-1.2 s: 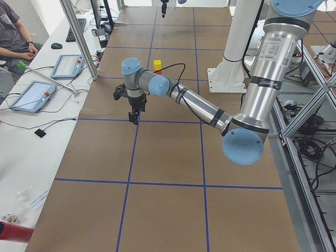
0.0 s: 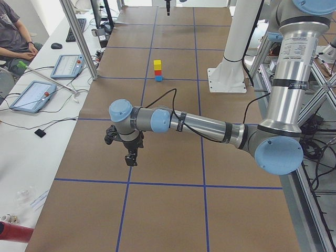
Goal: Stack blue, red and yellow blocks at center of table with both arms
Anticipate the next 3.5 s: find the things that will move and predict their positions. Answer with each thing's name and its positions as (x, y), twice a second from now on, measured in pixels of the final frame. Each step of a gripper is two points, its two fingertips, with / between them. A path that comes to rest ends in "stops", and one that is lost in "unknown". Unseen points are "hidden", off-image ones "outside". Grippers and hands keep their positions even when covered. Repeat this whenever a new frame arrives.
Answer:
robot's left gripper: (135, 165)/(141, 149) (139, 170)/(144, 153) (152, 173)/(156, 155) (154, 170)/(158, 152) (158, 170)/(161, 152) stops

